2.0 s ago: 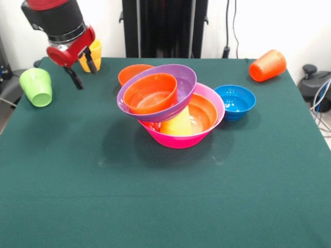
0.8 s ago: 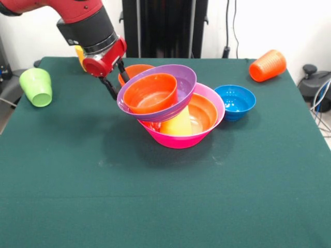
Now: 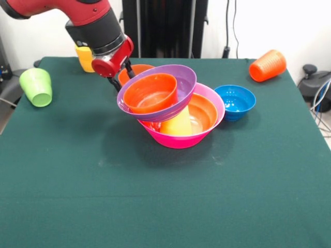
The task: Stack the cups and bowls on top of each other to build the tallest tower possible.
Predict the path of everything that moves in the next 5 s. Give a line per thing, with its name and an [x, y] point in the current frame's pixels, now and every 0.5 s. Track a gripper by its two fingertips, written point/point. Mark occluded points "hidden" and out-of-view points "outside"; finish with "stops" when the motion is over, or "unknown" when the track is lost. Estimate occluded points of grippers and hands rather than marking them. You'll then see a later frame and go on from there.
small orange bowl: [138, 79] [138, 79] [138, 79] [138, 79] [138, 79] [134, 79] [129, 79] [124, 71] [120, 66] [118, 68] [105, 66]
robot gripper: [123, 96]/[134, 80] [126, 95]/[136, 80] [127, 95]/[136, 80] [125, 96]/[134, 80] [120, 97]/[127, 82] [113, 97]/[120, 82] [109, 97]/[115, 82] [108, 91]/[112, 82] [107, 88]/[109, 81] [105, 87]/[107, 80] [91, 82]/[94, 76]

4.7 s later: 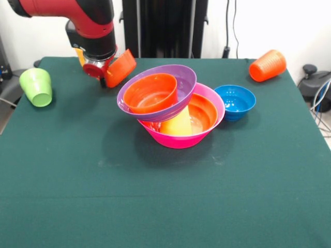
small orange bowl: [117, 68] [97, 64] [86, 58] [92, 58] [96, 60] [100, 50] [113, 41] [138, 43] [147, 55] [139, 61] [126, 62]
robot gripper: [103, 87]/[105, 80] [82, 79]/[86, 73] [69, 72]/[73, 65] [74, 72]/[79, 65] [79, 74]/[83, 66] [81, 64]/[86, 56] [97, 53]/[102, 45] [128, 54]/[132, 47] [141, 69]/[144, 60] [132, 75]/[136, 66] [117, 76]/[121, 67]

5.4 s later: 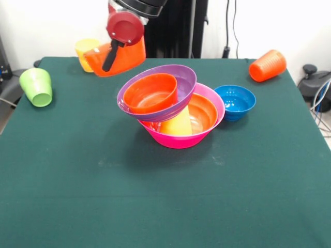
small orange bowl: [116, 57] [107, 49] [112, 45] [122, 47] [123, 51] [121, 59] [124, 65] [131, 71] [139, 77] [141, 78] [144, 77]
robot gripper: [105, 71]/[110, 62] [94, 62]/[101, 55] [97, 56]/[104, 50] [105, 57]/[113, 51] [107, 60]/[114, 54] [104, 68]/[112, 61] [109, 75]/[116, 68] [119, 82]/[126, 75] [124, 85]/[132, 79] [125, 85]/[133, 79] [129, 84]/[136, 78]

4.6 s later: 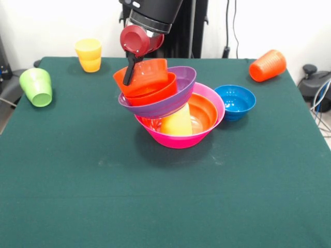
small orange bowl: [142, 78] [144, 77] [150, 77] [152, 77] [152, 77] [153, 77] [158, 75] [163, 74] [163, 74] [166, 76] [167, 76]
small orange bowl: [151, 91] [152, 90] [154, 89] [155, 89] [155, 89] [156, 88] [161, 87] [164, 86] [165, 86] [167, 87] [169, 87]
purple bowl: [158, 92] [158, 92] [159, 92] [159, 91] [159, 91] [160, 91] [163, 90] [165, 89] [166, 89] [167, 90] [169, 91]
robot gripper: [126, 85]/[133, 79] [129, 84]/[137, 78] [136, 85]/[143, 79] [138, 86]/[146, 80] [138, 86]/[146, 80] [140, 85]/[148, 80] [146, 83]/[154, 78] [150, 83]/[158, 78] [152, 83]/[160, 78] [156, 86]/[164, 81] [156, 86]/[165, 81]

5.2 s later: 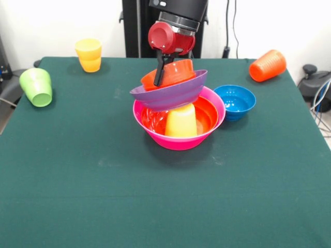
small orange bowl: [168, 76] [170, 75] [172, 75] [173, 75] [178, 74] [183, 75] [187, 77] [188, 77] [190, 77] [195, 80] [194, 82]
small orange bowl: [170, 87] [171, 87] [173, 87] [174, 87] [179, 88] [184, 90] [188, 91] [189, 92] [191, 93] [195, 96] [194, 99]
purple bowl: [170, 91] [171, 91] [172, 91] [173, 91] [177, 91] [181, 94] [184, 95] [185, 95] [186, 96] [190, 100] [190, 103]
yellow cup: [181, 121] [182, 121] [182, 121] [183, 121] [186, 123] [190, 125] [192, 127] [192, 127] [193, 128] [197, 133] [196, 135]
large orange bowl: [179, 118] [179, 118] [179, 118] [180, 119] [181, 120] [184, 123] [185, 125] [186, 125] [187, 126] [191, 130] [191, 132]
pink bowl: [179, 116] [179, 116] [179, 116] [180, 116] [181, 118] [184, 121] [185, 123] [186, 123] [187, 124] [191, 128] [191, 130]
robot gripper: [157, 86]/[165, 81] [158, 85]/[167, 80] [161, 84]/[170, 80] [162, 85]/[171, 80] [167, 85]/[175, 80] [173, 86]/[181, 81] [178, 87]/[186, 82] [179, 87]/[187, 83] [180, 88]/[189, 83] [185, 90]/[193, 85] [181, 94]/[189, 89]

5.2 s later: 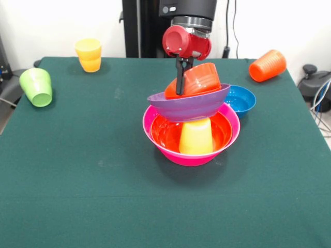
small orange bowl: [193, 83] [190, 87] [189, 89] [191, 92] [192, 94] [195, 97] [198, 102] [202, 106] [205, 110] [209, 115] [214, 119]
small orange bowl: [193, 100] [191, 104] [190, 106] [191, 109] [193, 111] [195, 115] [199, 119] [203, 123] [206, 127] [210, 132] [215, 137]
purple bowl: [189, 103] [188, 107] [187, 110] [187, 113] [189, 115] [191, 118] [195, 123] [198, 126] [202, 130] [206, 135] [210, 140]
yellow cup: [196, 136] [195, 140] [195, 143] [196, 146] [198, 149] [200, 153] [203, 158] [207, 162] [210, 167] [214, 174] [217, 179]
large orange bowl: [191, 133] [191, 137] [192, 140] [193, 142] [194, 145] [196, 149] [200, 153] [204, 158] [208, 162] [212, 167] [215, 173]
pink bowl: [191, 131] [192, 135] [192, 137] [193, 140] [194, 143] [196, 146] [200, 151] [204, 155] [208, 160] [212, 165] [216, 170]
robot gripper: [179, 95]/[188, 90] [174, 99]/[183, 94] [175, 101]/[184, 96] [176, 105]/[185, 99] [178, 107]/[187, 102] [181, 110]/[190, 105] [185, 115]/[194, 110] [186, 120]/[195, 115] [188, 125]/[197, 119] [191, 130]/[200, 125] [195, 135]/[204, 129]

